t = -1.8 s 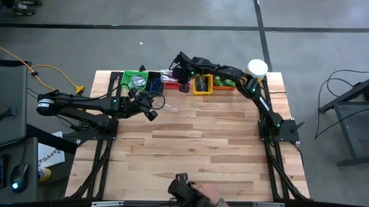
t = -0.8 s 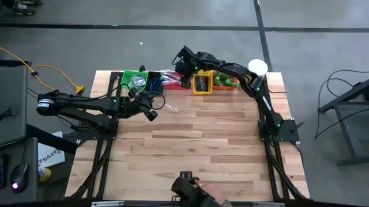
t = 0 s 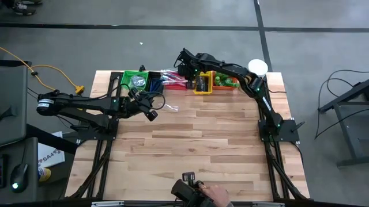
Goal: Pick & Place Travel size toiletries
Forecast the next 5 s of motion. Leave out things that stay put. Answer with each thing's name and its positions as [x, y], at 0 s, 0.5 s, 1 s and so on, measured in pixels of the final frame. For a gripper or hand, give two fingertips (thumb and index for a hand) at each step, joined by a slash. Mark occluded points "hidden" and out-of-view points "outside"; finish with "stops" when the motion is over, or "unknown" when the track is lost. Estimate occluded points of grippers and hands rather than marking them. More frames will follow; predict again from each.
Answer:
human hand: [201, 191]/[200, 185] [199, 194]/[197, 188] [198, 193]/[196, 189] [198, 189]/[195, 182] [200, 185]/[197, 177] [202, 181]/[200, 174] [205, 177]/[203, 170] [206, 178]/[203, 171] [206, 180]/[203, 173] [205, 182]/[203, 175] [203, 187]/[201, 181]
robot's right gripper: [186, 78]/[186, 78] [185, 83]/[185, 83] [183, 85]/[183, 85] [182, 79]/[182, 79] [184, 77]/[184, 70] [187, 76]/[188, 67] [188, 76]/[189, 68] [188, 77]/[188, 73] [188, 75]/[189, 72] [188, 73]/[189, 71] [185, 80]/[185, 77]

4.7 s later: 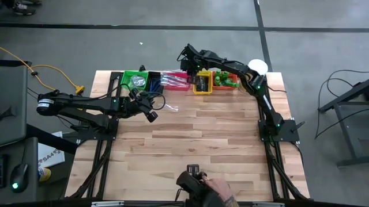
human hand: [205, 183]/[202, 177] [201, 190]/[199, 184] [201, 190]/[199, 185] [202, 189]/[201, 181] outside outside outside outside outside outside outside
robot's left gripper: [153, 100]/[155, 101] [153, 100]/[155, 101] [154, 100]/[155, 102] [153, 100]/[154, 102] [150, 100]/[151, 102] [143, 100]/[144, 101] [142, 101]/[142, 102] [142, 101]/[143, 102] [140, 100]/[141, 101] [139, 101]/[140, 103] [142, 104]/[142, 106]
robot's right gripper: [188, 73]/[188, 71] [183, 81]/[184, 79] [182, 83]/[184, 79] [184, 82]/[186, 75] [182, 82]/[183, 76] [175, 95]/[176, 87] [191, 117]/[191, 109] [216, 113]/[218, 106] [224, 114]/[225, 107] [227, 115]/[229, 108] [228, 118]/[229, 110]

